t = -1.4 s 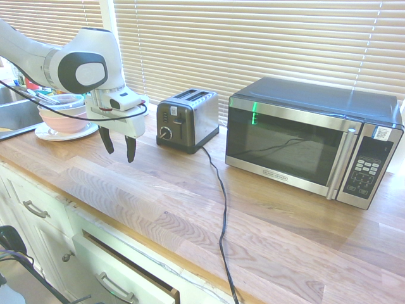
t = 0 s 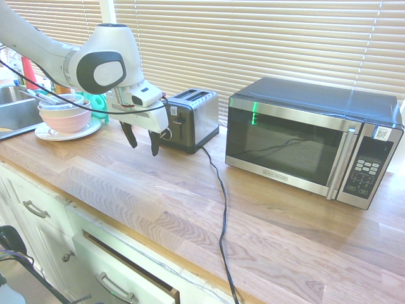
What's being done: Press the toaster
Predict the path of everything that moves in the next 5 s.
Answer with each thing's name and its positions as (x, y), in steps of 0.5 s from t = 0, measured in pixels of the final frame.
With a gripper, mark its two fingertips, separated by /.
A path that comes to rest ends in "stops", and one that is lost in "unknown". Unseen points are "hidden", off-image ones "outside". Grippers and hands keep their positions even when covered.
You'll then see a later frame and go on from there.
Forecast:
black toaster lever: (178, 122) (178, 122) (178, 122) (178, 122) (178, 122) (178, 122) (178, 122) (178, 122) (178, 122) (178, 122) (178, 131)
gripper: (154, 152)/(135, 144) (160, 138)/(141, 131) (171, 108)/(152, 102) (178, 99)/(159, 94) (183, 97)/(163, 91) (186, 100)/(167, 94) (185, 100)/(170, 96) (185, 100)/(178, 98) (181, 105)/(179, 104) (179, 112)/(179, 112) (180, 125)/(180, 125)

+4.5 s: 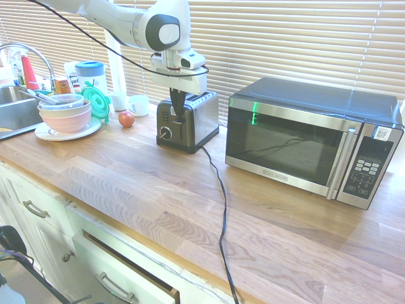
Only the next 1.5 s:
black toaster lever: (178, 122) (178, 131) (178, 136) (178, 135)
gripper: (179, 112)/(179, 112) (180, 125)/(180, 125) (179, 130)/(179, 130) (170, 139)/(170, 139)

